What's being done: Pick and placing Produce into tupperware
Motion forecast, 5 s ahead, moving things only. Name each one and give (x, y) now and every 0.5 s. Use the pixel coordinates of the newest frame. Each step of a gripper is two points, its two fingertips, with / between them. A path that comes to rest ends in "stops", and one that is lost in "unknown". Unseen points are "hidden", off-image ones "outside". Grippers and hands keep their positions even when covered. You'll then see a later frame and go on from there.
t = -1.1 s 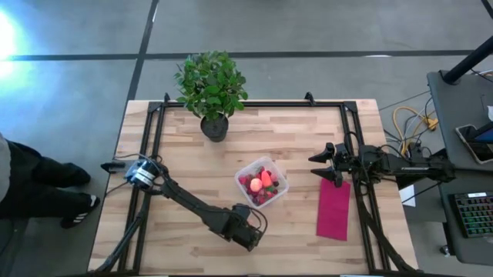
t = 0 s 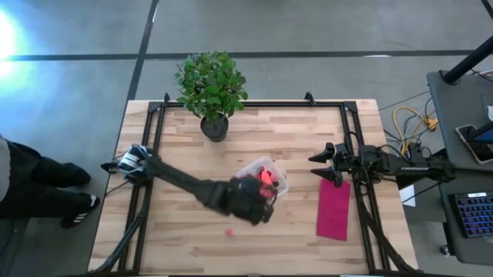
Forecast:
robot's left gripper: (262, 192)/(267, 196) (251, 180)/(261, 188) (232, 233)/(240, 247) (231, 228)/(236, 243) (227, 225)/(232, 238) (230, 227)/(234, 238) (229, 230)/(232, 237) (236, 231)/(238, 235) (259, 186)/(261, 190) (260, 168)/(268, 177) (270, 178)/(278, 185)

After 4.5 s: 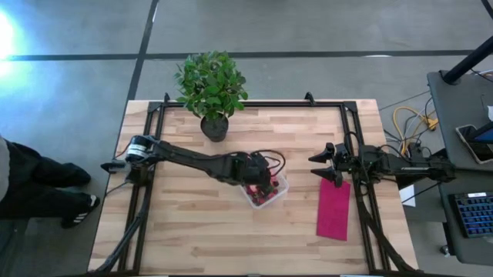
robot's left gripper: (260, 168)/(268, 177) (270, 178)/(278, 185) (251, 172)/(256, 182) (219, 165)/(215, 175) (192, 153)/(189, 165) (177, 153)/(172, 166) (182, 153)/(179, 166) (189, 156)/(188, 168) (193, 157)/(193, 168) stops

